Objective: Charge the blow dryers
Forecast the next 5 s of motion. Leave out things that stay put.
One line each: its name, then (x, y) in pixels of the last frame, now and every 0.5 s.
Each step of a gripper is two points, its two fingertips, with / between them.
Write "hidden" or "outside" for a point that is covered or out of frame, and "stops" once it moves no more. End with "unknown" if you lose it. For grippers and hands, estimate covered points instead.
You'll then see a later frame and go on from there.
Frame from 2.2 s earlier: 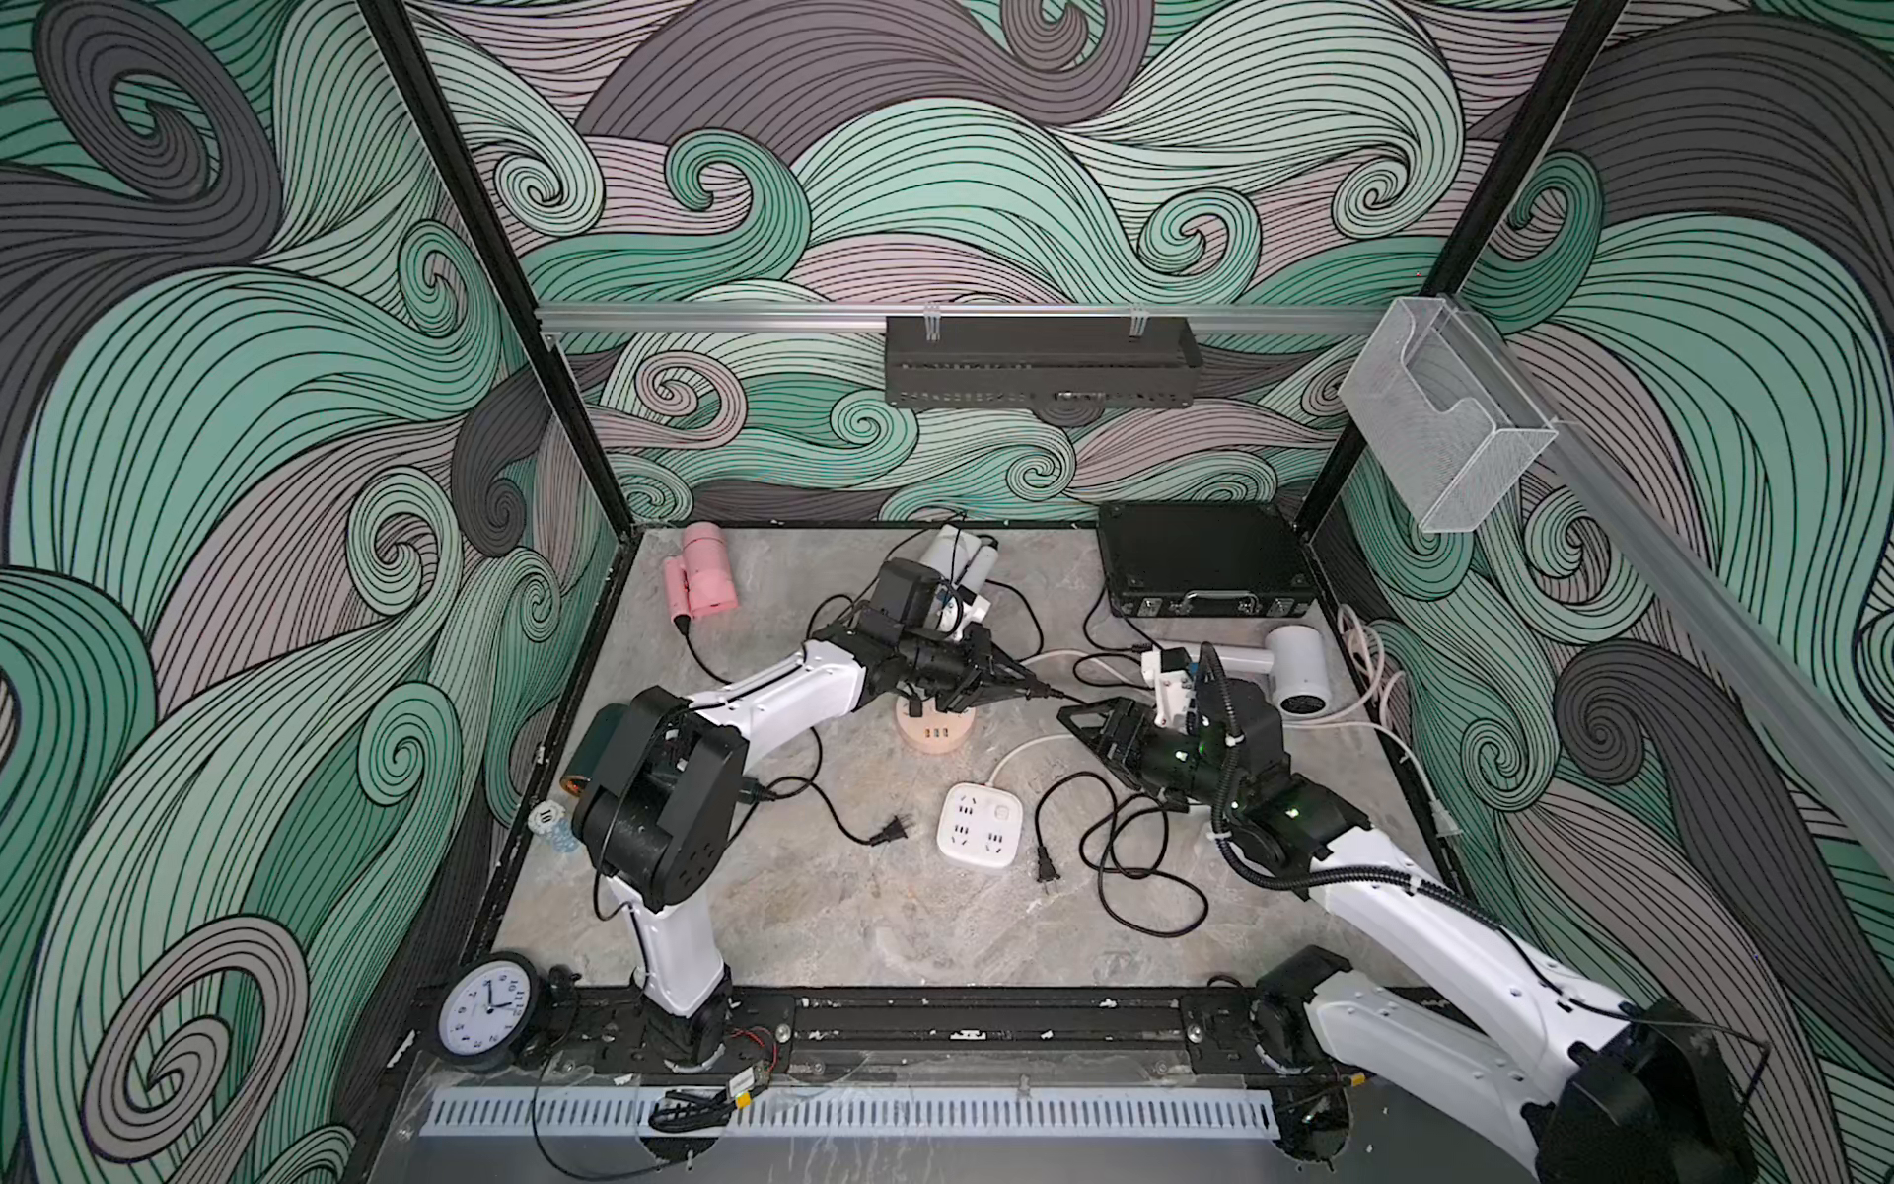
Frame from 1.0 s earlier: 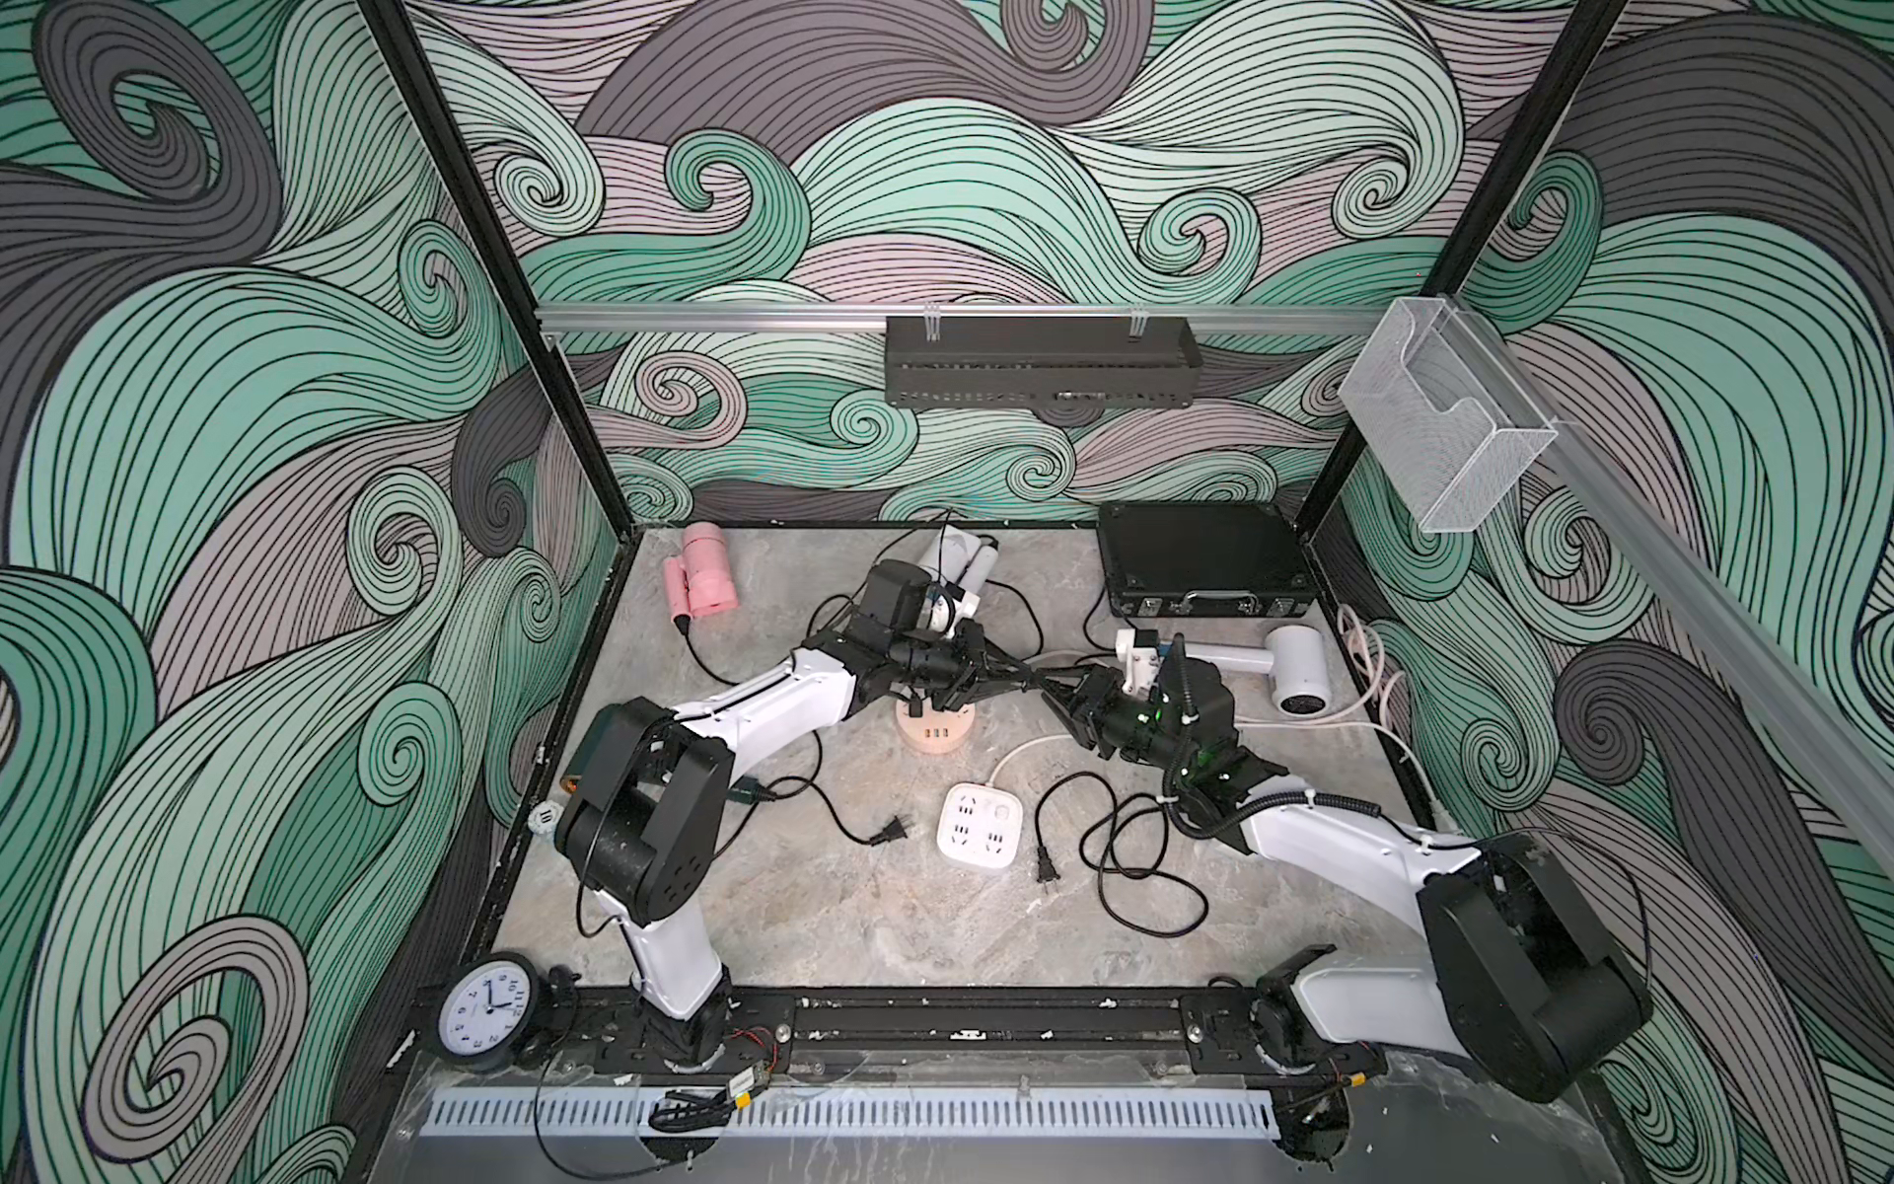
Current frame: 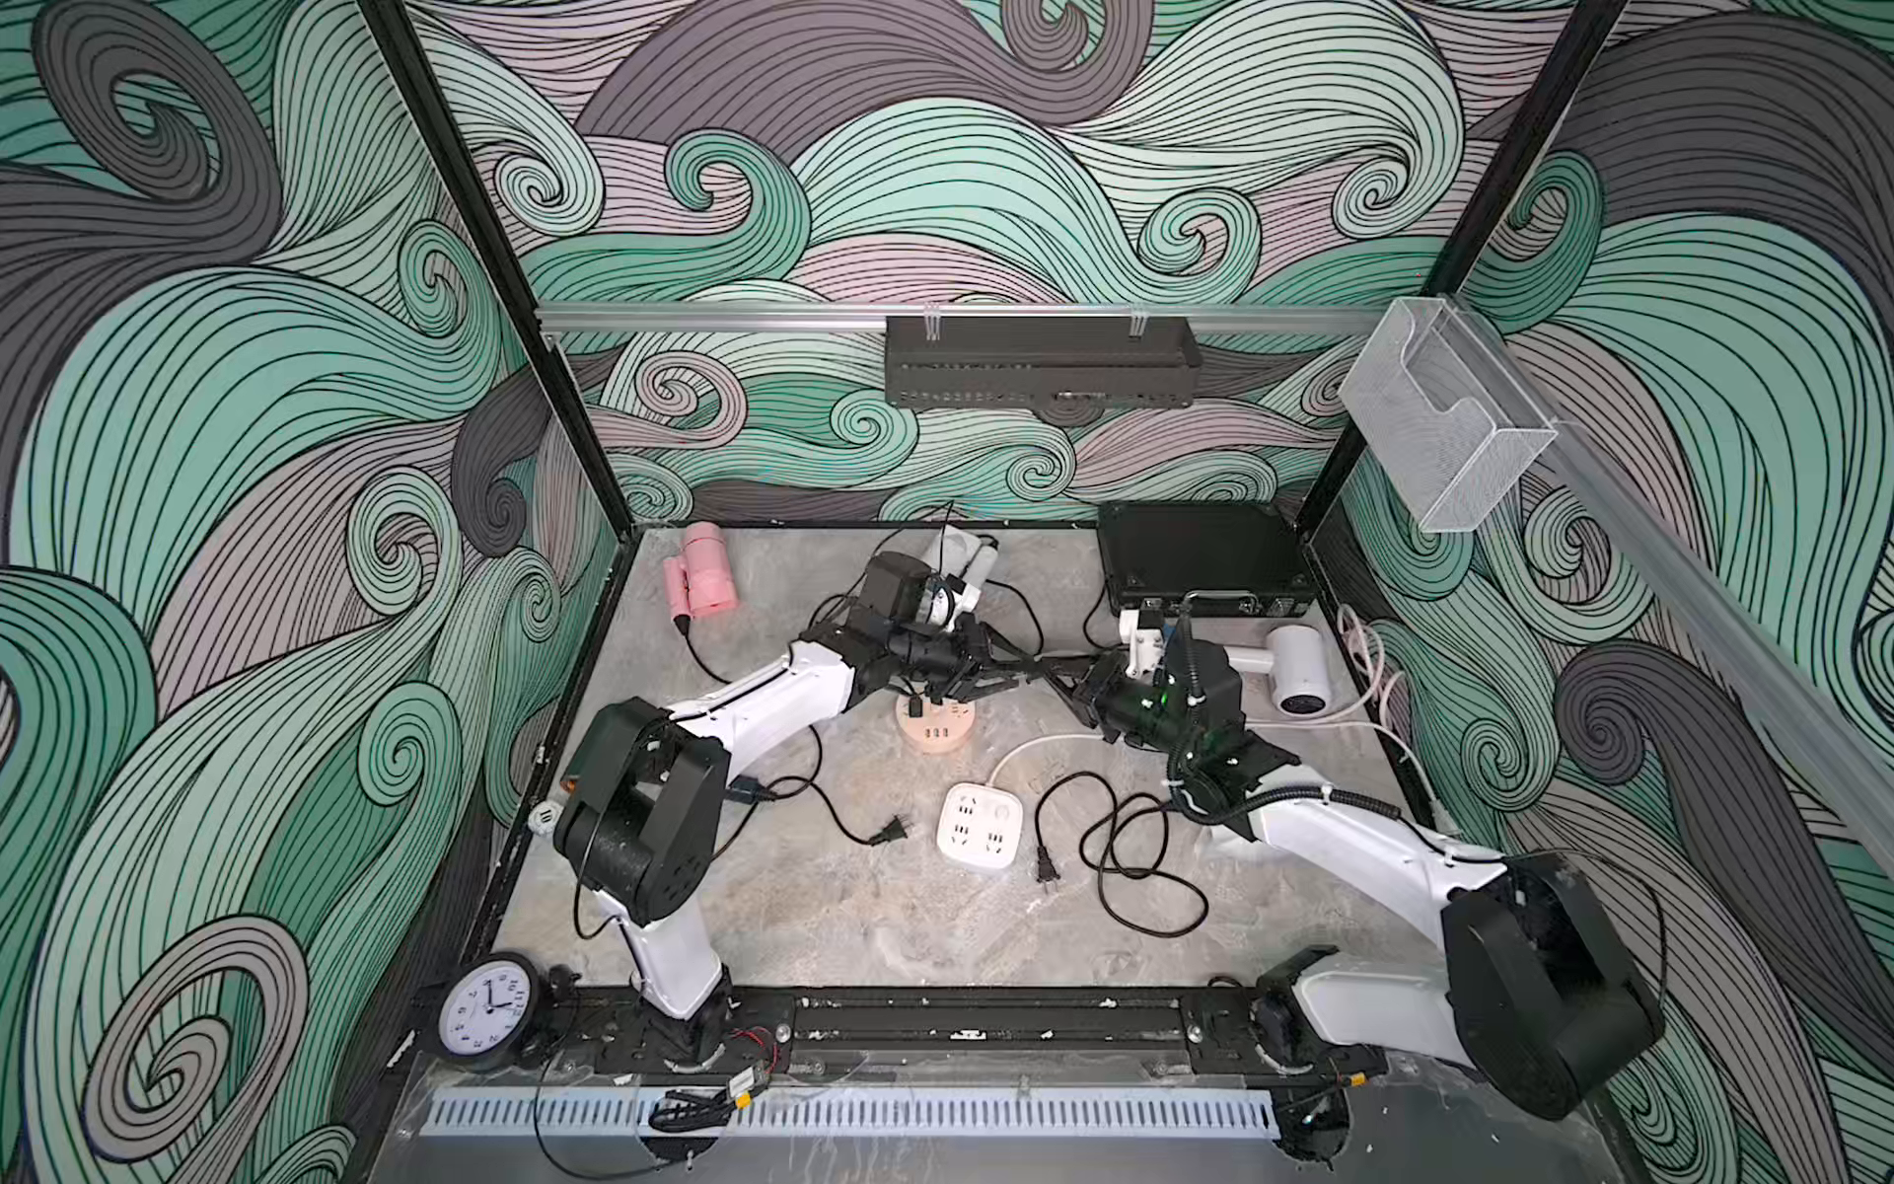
black plug of the white dryer: (1036, 669) (996, 671) (960, 688) (955, 691) (959, 690) (959, 690) hidden hidden hidden hidden hidden
left gripper: (1027, 654)/(1018, 684) (953, 642)/(939, 669) (891, 682)/(874, 709) (872, 695)/(855, 722) (867, 699)/(849, 725) (867, 699)/(849, 726) (866, 702)/(849, 728) (863, 703)/(845, 730) (855, 711)/(837, 736) (847, 718)/(829, 743) (842, 724)/(824, 749)
right gripper: (1045, 666)/(1042, 678) (998, 664)/(995, 678) (958, 684)/(957, 702) (951, 691)/(951, 709) (953, 693)/(953, 710) (949, 693)/(949, 711) (942, 696)/(946, 714) (933, 702)/(943, 719) (923, 719)/(936, 735) (916, 737)/(931, 751) (912, 752)/(928, 765)

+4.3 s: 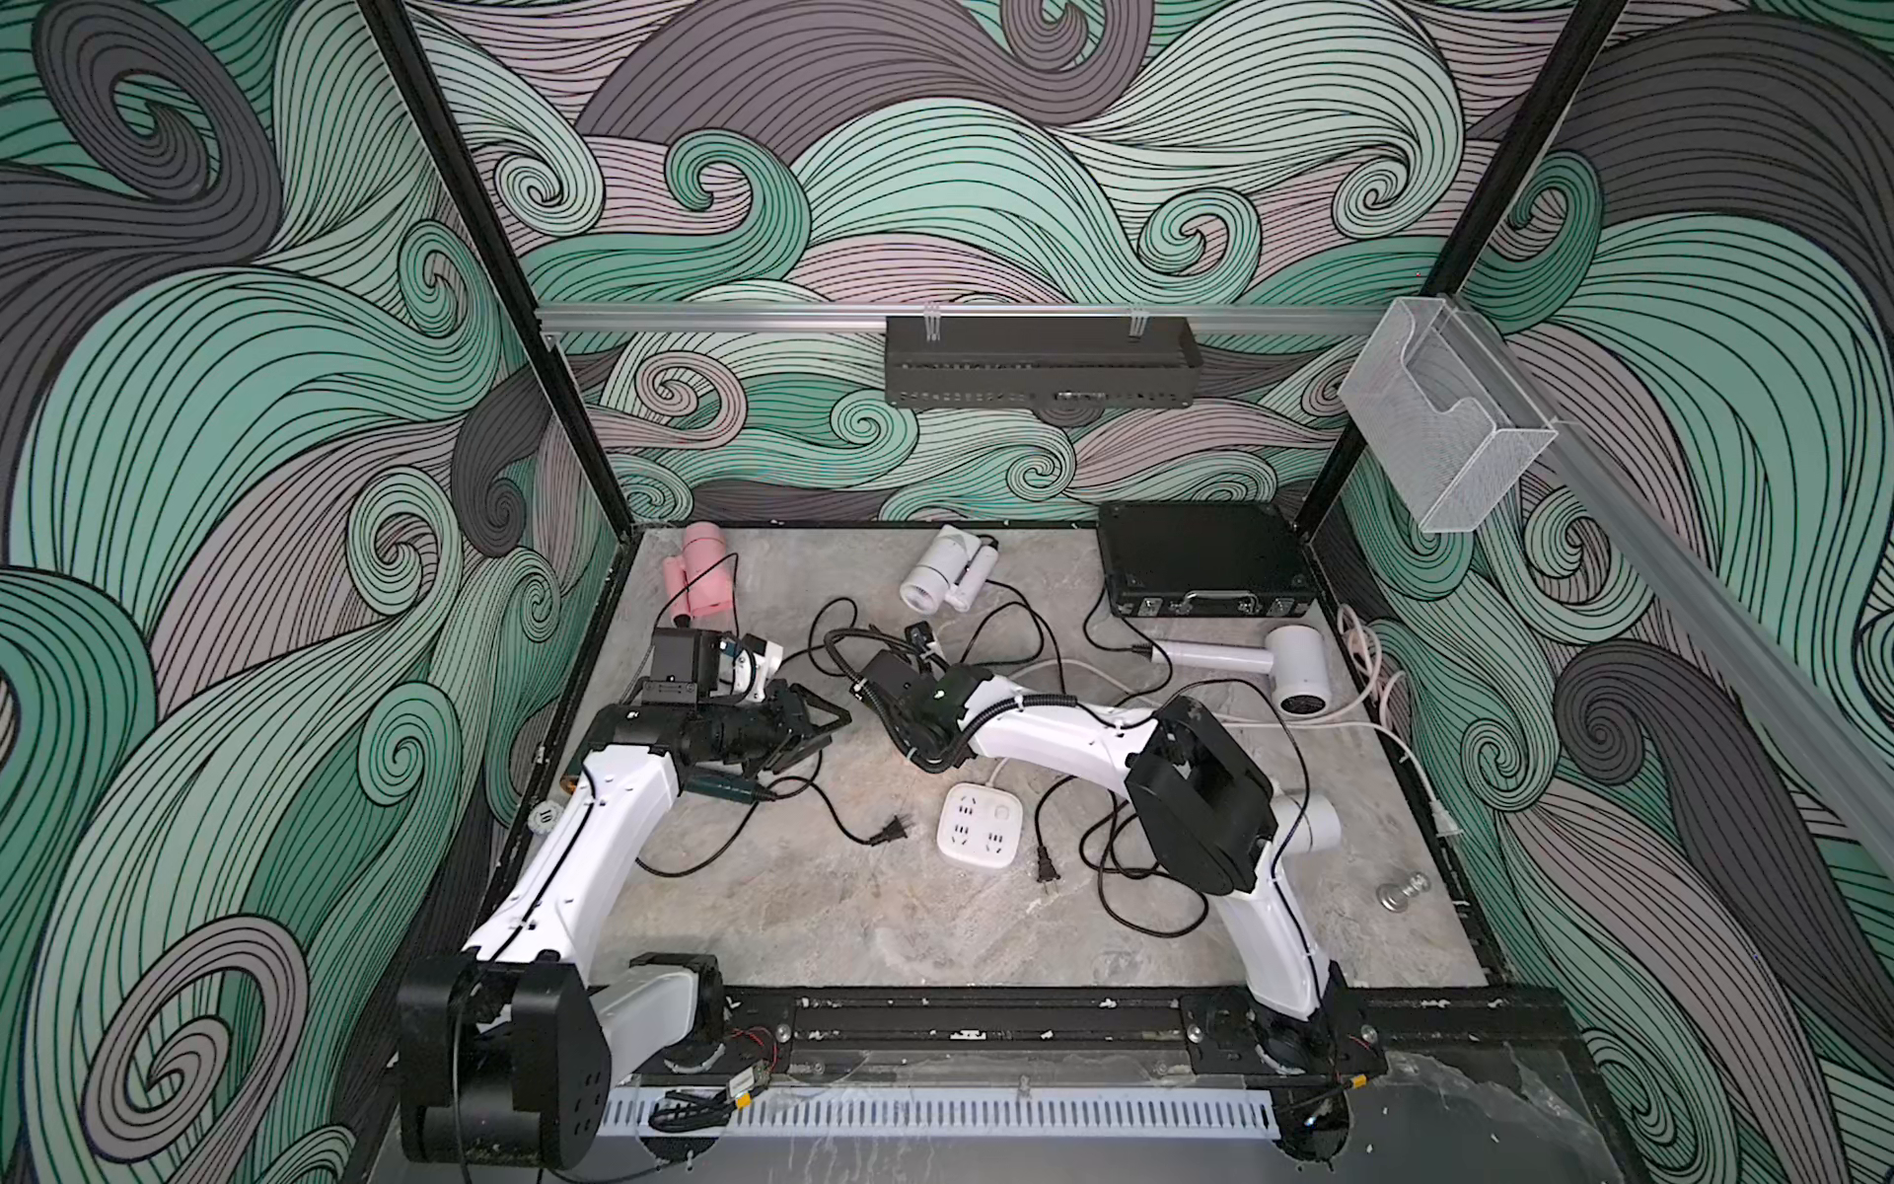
left gripper: (849, 716)/(832, 740) (844, 722)/(826, 747) (839, 727)/(821, 753) (830, 733)/(815, 760) (826, 739)/(811, 763) (828, 745)/(813, 771) (834, 749)/(816, 775) (841, 752)/(818, 779) (841, 753)/(816, 781) (815, 741)/(795, 779) (805, 737)/(789, 778)
right gripper: (917, 731)/(932, 746) (913, 746)/(930, 759) (909, 761)/(927, 773) (911, 749)/(929, 761) (916, 727)/(934, 739) (920, 706)/(938, 718) (928, 702)/(946, 717) (937, 704)/(957, 722) (933, 721)/(955, 741) (880, 804)/(905, 821) (869, 843)/(897, 858)

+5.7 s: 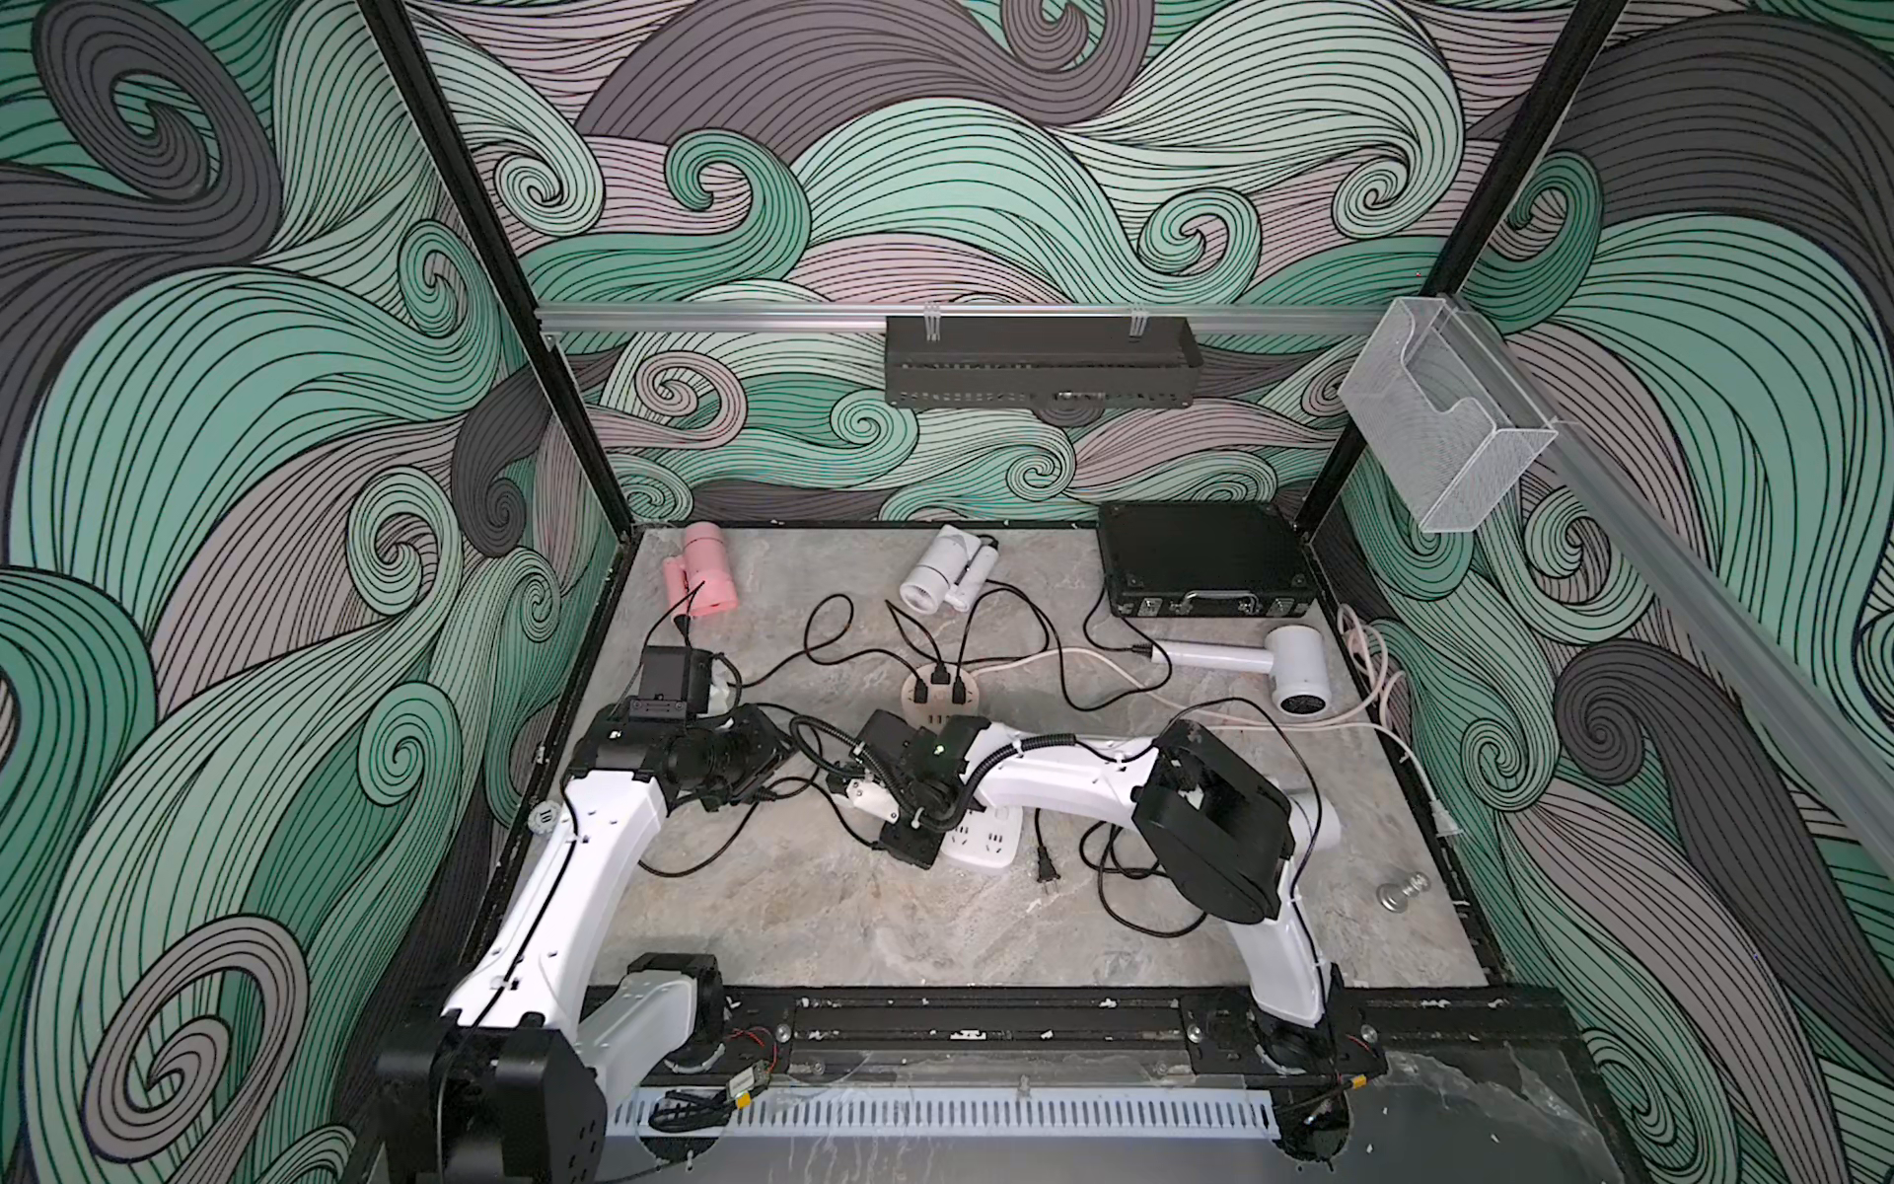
black plug of the green dryer: (894, 844) (898, 820) (894, 783) (896, 778) (895, 777) (897, 779) (917, 792) (938, 802) hidden hidden hidden
left gripper: (805, 743)/(790, 778) (827, 760)/(808, 790) (883, 776)/(860, 807) (900, 764)/(880, 790) (900, 766)/(885, 786) (902, 769)/(891, 786) (922, 783)/(911, 796) (945, 800)/(930, 809) (940, 802)/(925, 812) stops
right gripper: (885, 847)/(917, 861) (894, 816)/(907, 834) (894, 778)/(903, 796) (896, 778)/(905, 793) (895, 778)/(904, 793) (930, 749)/(943, 772) (1001, 718)/(1017, 754) (1022, 743)/(1037, 781) (1018, 756)/(1035, 793) (1015, 770)/(1032, 806) (1008, 776)/(1026, 811)

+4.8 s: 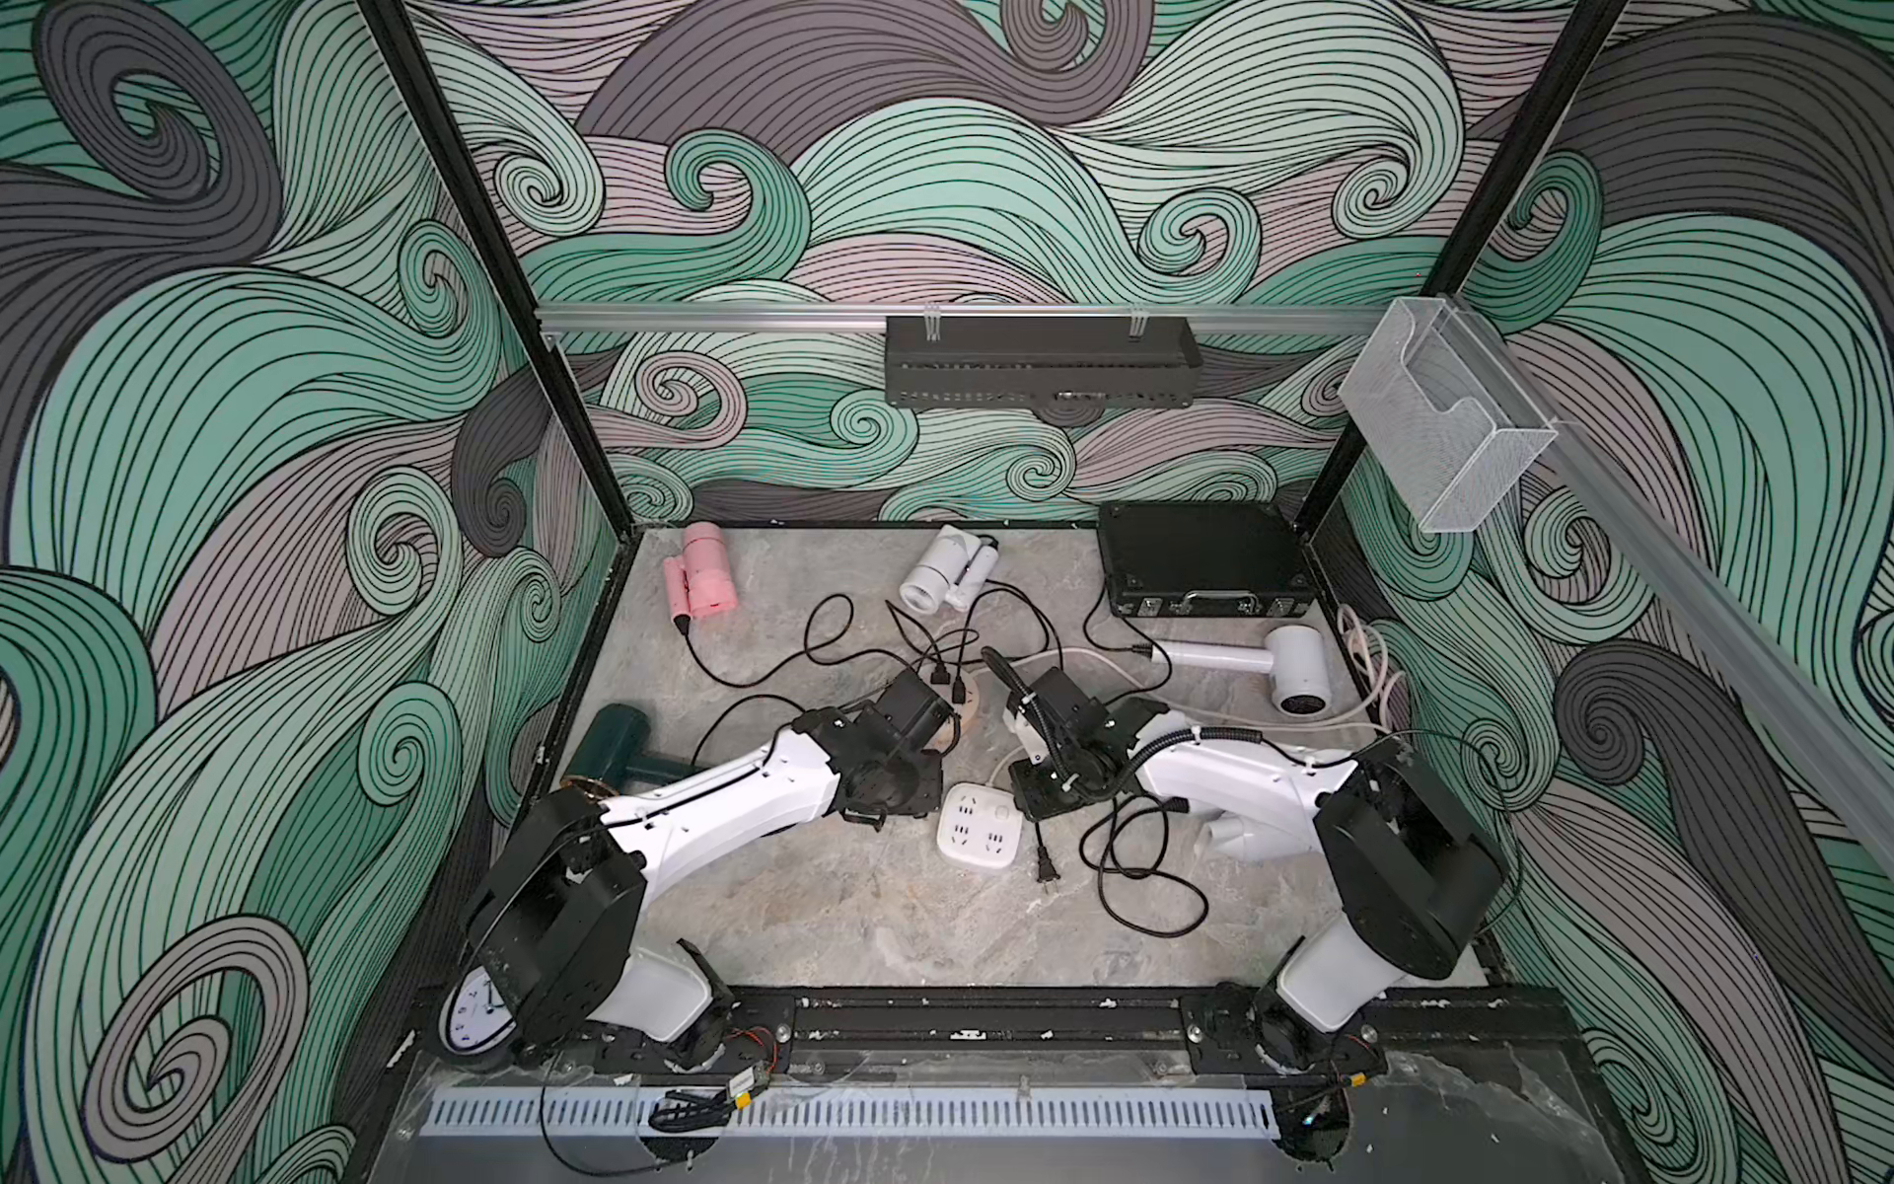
left gripper: (932, 805)/(917, 817) (929, 808)/(914, 820) (926, 811)/(911, 823) (922, 814)/(908, 826) (918, 818)/(903, 830) (925, 775)/(916, 788) (935, 748)/(930, 763) (943, 742)/(940, 757) stops
right gripper: (1012, 778)/(1030, 814) (1003, 772)/(1021, 806) (993, 766)/(1013, 797) (982, 758)/(1001, 787) (965, 750)/(983, 779) (968, 761)/(1003, 784) (963, 764)/(1003, 783) (949, 760)/(984, 776) (944, 759)/(975, 774) stops

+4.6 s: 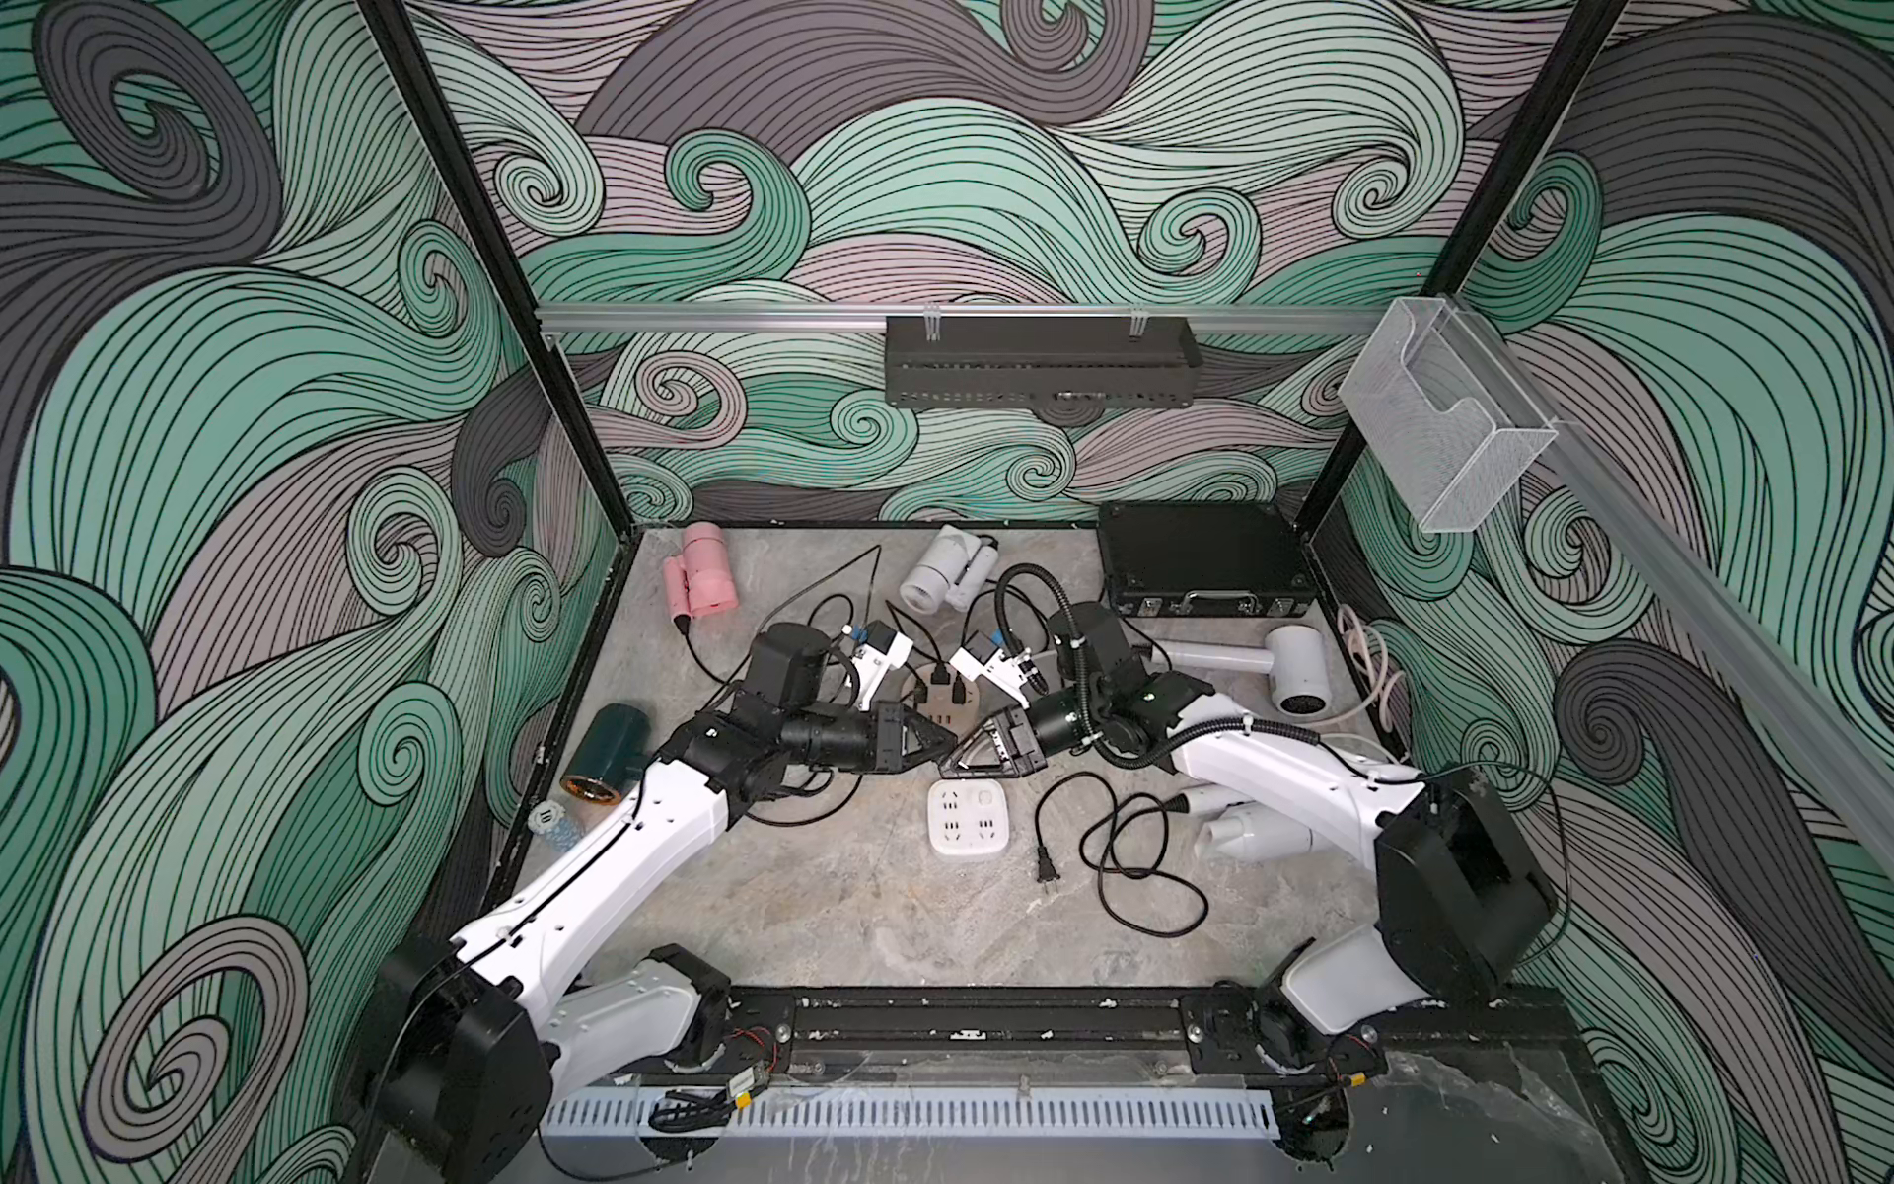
black plug of the green dryer: (944, 749) (944, 751) (945, 751) (948, 747) (952, 744) (946, 757) (907, 779) (901, 800) hidden hidden hidden
left gripper: (953, 737)/(950, 752) (953, 733)/(946, 750) (954, 731)/(945, 748) (956, 731)/(947, 747) (958, 731)/(949, 746) (950, 745)/(941, 758) (910, 767)/(902, 781) (909, 792)/(897, 805) (945, 799)/(928, 810) (964, 798)/(946, 810) (971, 801)/(952, 813)
right gripper: (944, 761)/(971, 776) (942, 759)/(960, 777) (942, 756)/(954, 777) (946, 752)/(957, 773) (949, 748)/(961, 768) (964, 735)/(990, 767) (993, 732)/(1025, 768) (1008, 738)/(1038, 773) (1011, 744)/(1040, 779) stops

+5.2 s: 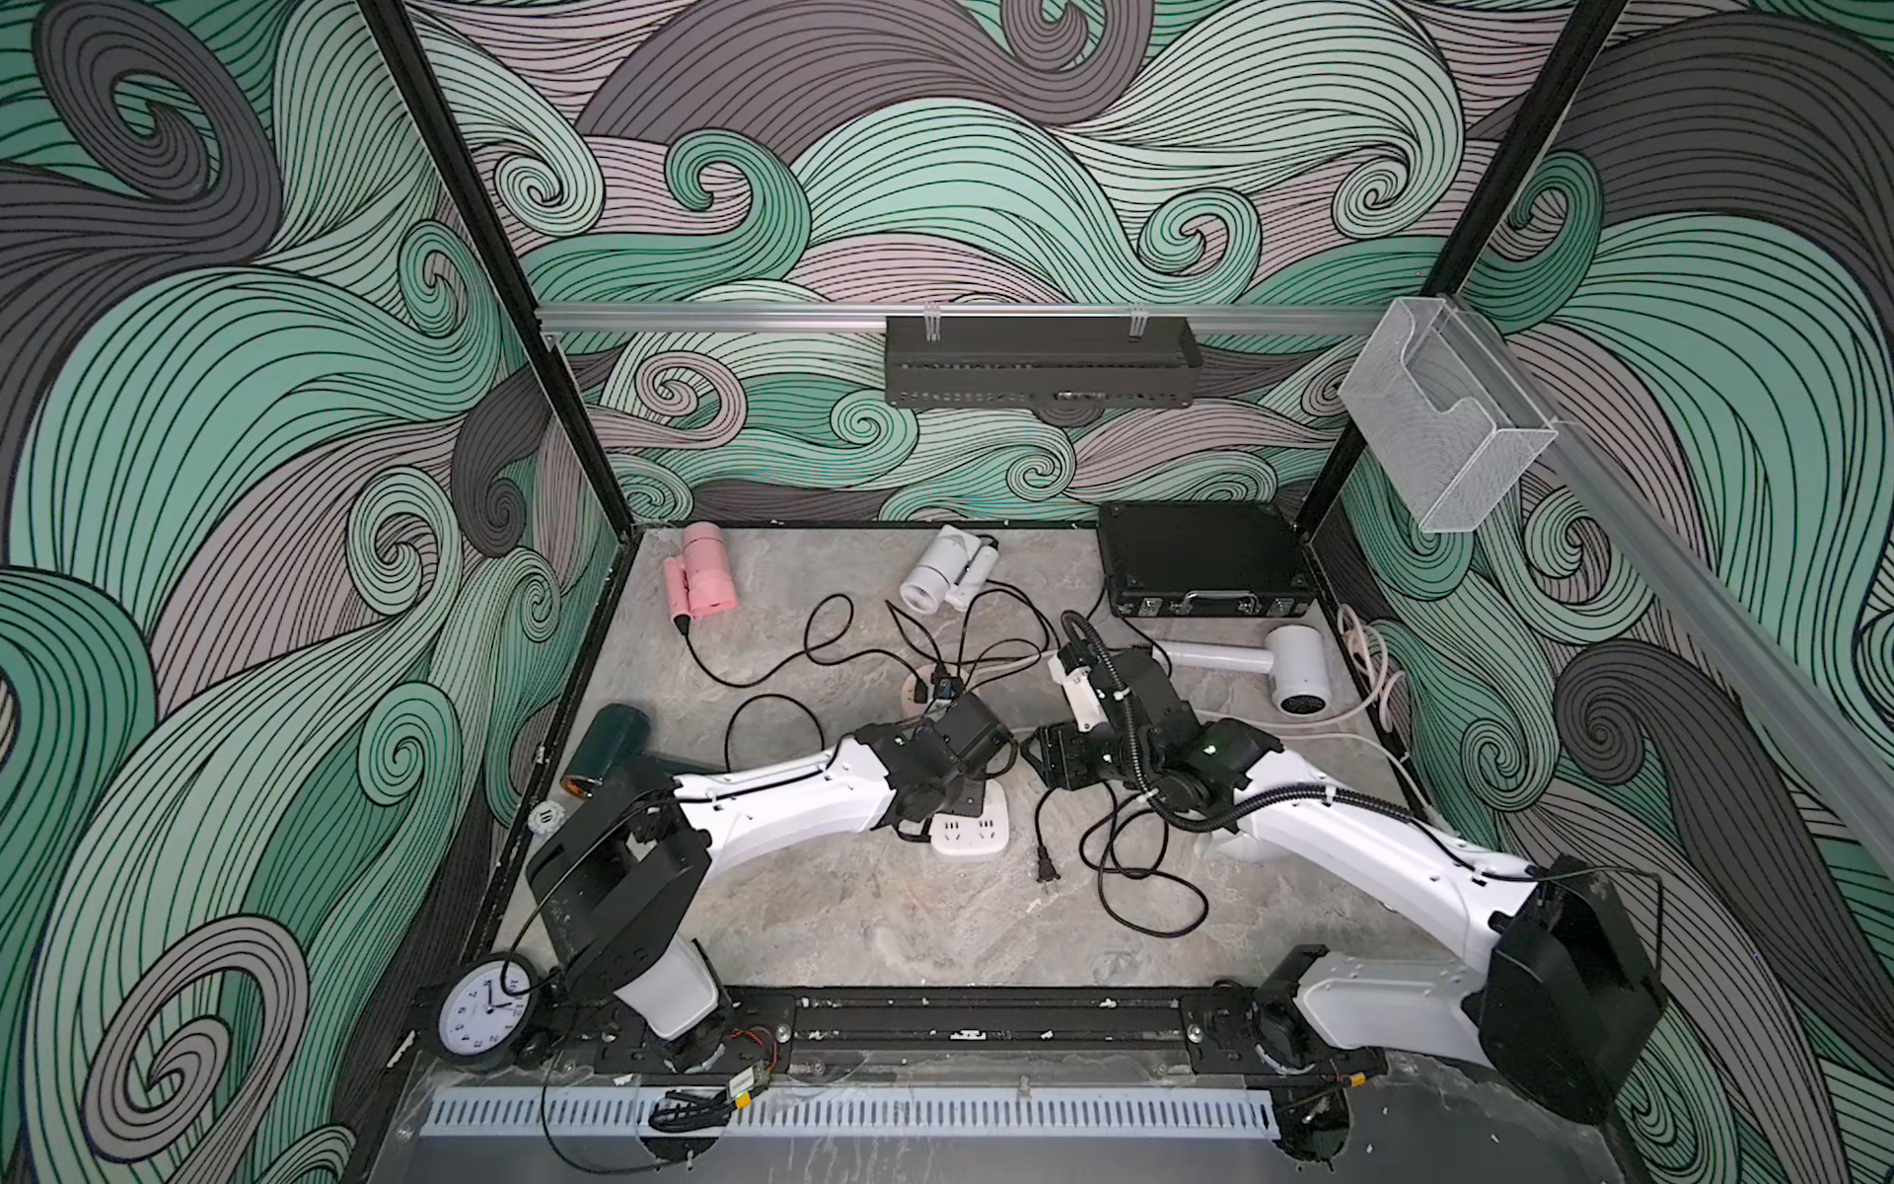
right gripper: (1024, 746)/(1051, 784) (1024, 749)/(1051, 787) (1023, 750)/(1049, 788) (1022, 751)/(1048, 790) (1021, 752)/(1048, 790) (1021, 752)/(1048, 790) (1021, 752)/(1048, 790) (1023, 754)/(1049, 793) (1029, 760)/(1054, 798) (1035, 766)/(1059, 804) (1038, 831)/(1057, 869)

